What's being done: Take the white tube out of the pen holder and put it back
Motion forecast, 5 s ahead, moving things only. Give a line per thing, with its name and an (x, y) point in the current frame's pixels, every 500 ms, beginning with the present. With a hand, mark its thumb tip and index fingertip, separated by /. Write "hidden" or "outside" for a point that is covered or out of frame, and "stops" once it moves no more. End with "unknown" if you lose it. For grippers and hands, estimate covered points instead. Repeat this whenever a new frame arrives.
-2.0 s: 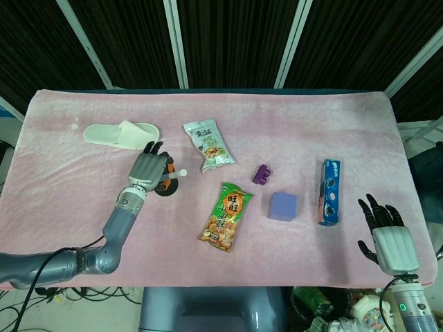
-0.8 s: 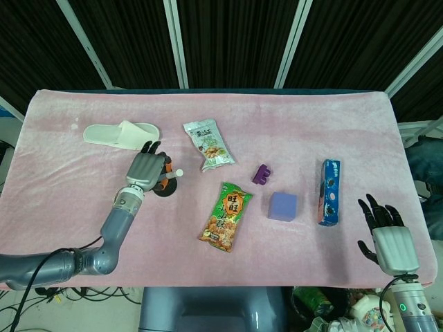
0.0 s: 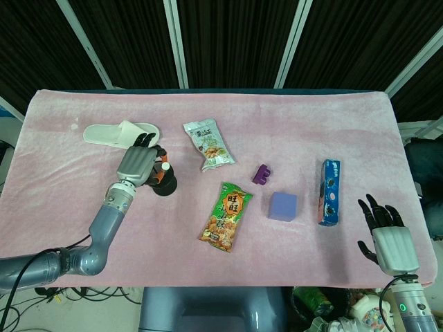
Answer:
white-capped translucent tube: (161, 167) (179, 172) (188, 165) (198, 173) (195, 159) (190, 168) (189, 169) (183, 157) (190, 172) (192, 170) (187, 165)
left robot hand: (162, 173)/(165, 163) (176, 176)/(180, 167) (187, 171)/(189, 160) (198, 178)/(200, 168) (195, 165)/(196, 154) (190, 174)/(191, 164) (189, 174)/(190, 164) (183, 163)/(184, 151) (190, 178)/(188, 165) (193, 177)/(191, 164) (188, 171)/(188, 159)

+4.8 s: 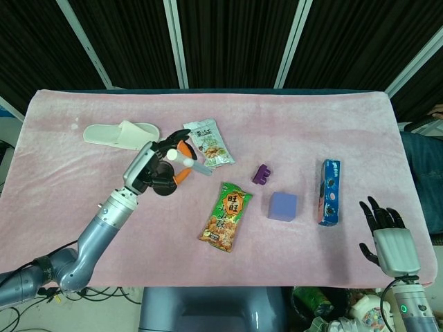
white-capped translucent tube: (188, 162) (185, 169) (194, 175) (179, 162) (184, 171) (191, 181) (181, 171) (177, 169) (184, 181) (166, 169) (156, 165)
left robot hand: (190, 169)/(190, 156) (185, 175)/(184, 163) (192, 181)/(193, 170) (178, 168)/(180, 156) (182, 175)/(184, 165) (188, 184)/(191, 175) (179, 177)/(182, 166) (176, 176)/(179, 165) (181, 184)/(184, 175) (166, 174)/(168, 165) (154, 170)/(154, 158)

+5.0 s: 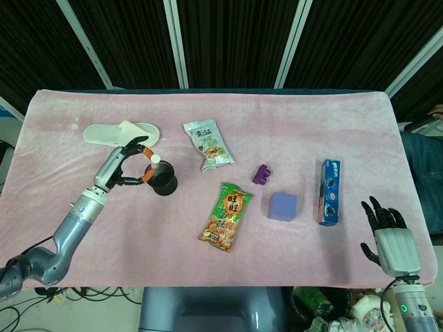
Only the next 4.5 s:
white-capped translucent tube: (156, 165) (156, 166) (164, 172) (167, 175) (162, 175) (160, 175) (168, 179) (171, 180) (169, 179) (167, 178)
left robot hand: (154, 170)/(154, 158) (154, 172)/(154, 158) (162, 177)/(162, 166) (165, 179)/(165, 170) (160, 178)/(160, 170) (158, 178)/(158, 170) (158, 179)/(160, 169) (133, 188)/(134, 170) (92, 201)/(88, 173) (50, 214)/(42, 176)

